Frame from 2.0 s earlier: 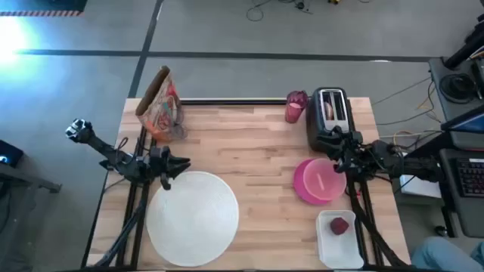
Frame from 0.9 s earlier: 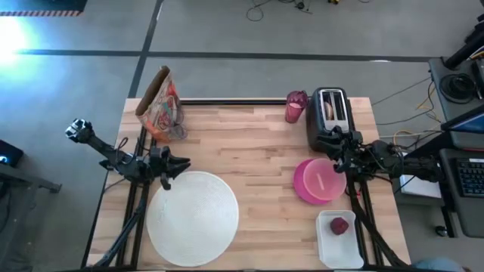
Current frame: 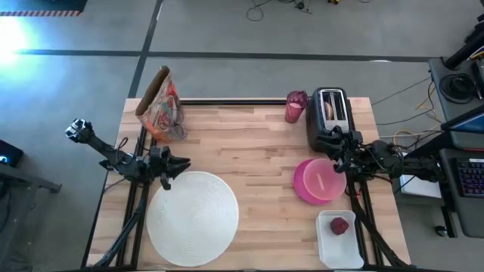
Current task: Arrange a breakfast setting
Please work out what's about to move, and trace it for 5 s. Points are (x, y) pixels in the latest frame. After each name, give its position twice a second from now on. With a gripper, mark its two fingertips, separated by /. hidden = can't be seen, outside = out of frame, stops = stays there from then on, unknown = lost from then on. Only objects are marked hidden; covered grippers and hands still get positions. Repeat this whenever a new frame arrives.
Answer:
robot's left gripper: (190, 161)/(191, 164) (190, 161)/(191, 164) (190, 161)/(191, 164) (190, 161)/(191, 164) (190, 161)/(191, 164) (190, 161)/(191, 164) (190, 161)/(190, 164) (193, 172)/(193, 176) (191, 175)/(192, 179) (190, 199)/(190, 203) (190, 210)/(190, 214)

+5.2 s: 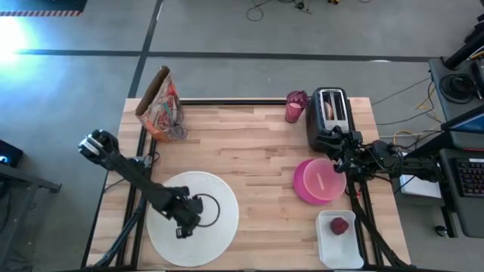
round white placemat: (192, 218) (197, 219) (210, 212) (226, 196) (238, 182) (244, 176) (247, 179) stops
robot's left gripper: (190, 214)/(190, 218) (194, 214)/(195, 219) (208, 205)/(208, 210) (225, 191)/(225, 195) (235, 176)/(236, 180) (248, 172)/(248, 176) (245, 175)/(245, 179) (243, 175)/(243, 179) (232, 168)/(233, 174) (204, 156)/(206, 166) (188, 139)/(193, 147)

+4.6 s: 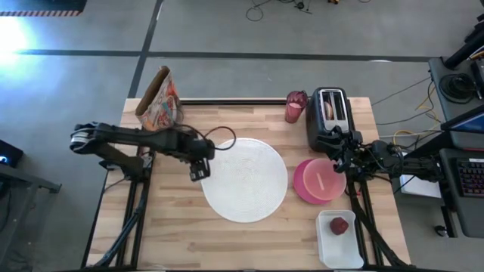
clear cup with spoon: (175, 125) hidden hidden hidden hidden hidden hidden hidden (231, 113) (232, 117) (232, 118)
robot's left gripper: (199, 152)/(201, 162) (186, 136)/(191, 145) (181, 128)/(186, 136) (177, 121)/(183, 129) (177, 124)/(182, 131) (181, 127)/(181, 127) (192, 129)/(192, 129) (208, 125)/(208, 125) (222, 121)/(222, 121) (228, 122)/(228, 123) (228, 121)/(227, 124)

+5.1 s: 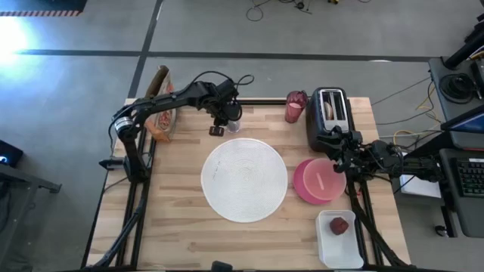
robot's left gripper: (228, 120)/(227, 124) (224, 120)/(223, 125) (211, 135)/(210, 139) (209, 159)/(209, 164) (217, 149)/(217, 154) (216, 147)/(216, 151) (215, 137)/(216, 142) (215, 134)/(215, 138) (215, 134)/(215, 139) (215, 136)/(216, 141) (216, 138)/(216, 143)
robot's right gripper: (315, 142)/(315, 138) (315, 142)/(315, 138) (315, 142)/(315, 138) (315, 142)/(315, 138) (314, 143)/(314, 139) (316, 137)/(316, 132) (325, 137)/(324, 132) (318, 129)/(318, 126) (316, 127)/(315, 124) (303, 118)/(306, 116) (296, 119)/(303, 116)

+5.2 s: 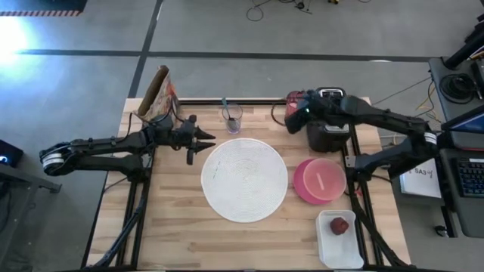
pink translucent cup: (295, 107) (295, 107) (295, 107) (295, 109) (292, 117) (282, 132) (265, 140) (255, 143) (254, 142) (253, 143) (251, 145)
robot's left gripper: (216, 139)/(215, 144) (215, 139)/(215, 144) (215, 139)/(215, 144) (215, 139)/(215, 144) (216, 139)/(215, 144) (216, 141)/(216, 146) (216, 138)/(216, 143) (217, 131)/(217, 136) stops
robot's right gripper: (292, 115)/(300, 111) (294, 109)/(301, 104) (291, 109)/(297, 104) (288, 111)/(291, 109) (284, 116)/(284, 116) (274, 134)/(274, 134) (261, 146)/(261, 146) (254, 145)/(254, 145) (254, 146)/(254, 146) (252, 149)/(252, 149) (250, 149)/(250, 148)

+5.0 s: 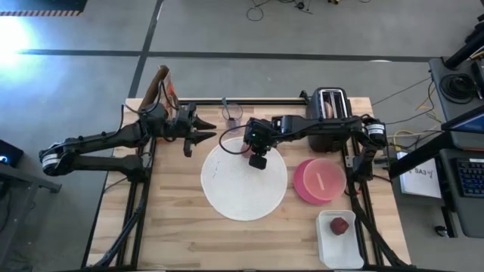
robot's right gripper: (250, 149)/(250, 148) (250, 149)/(250, 149) (252, 149)/(252, 149) (252, 150)/(252, 148) (251, 151)/(252, 147) (251, 147)/(252, 143) (284, 156)/(286, 152) (298, 177)/(303, 171) (301, 183)/(307, 179) (298, 185)/(303, 182) (299, 187)/(303, 184)

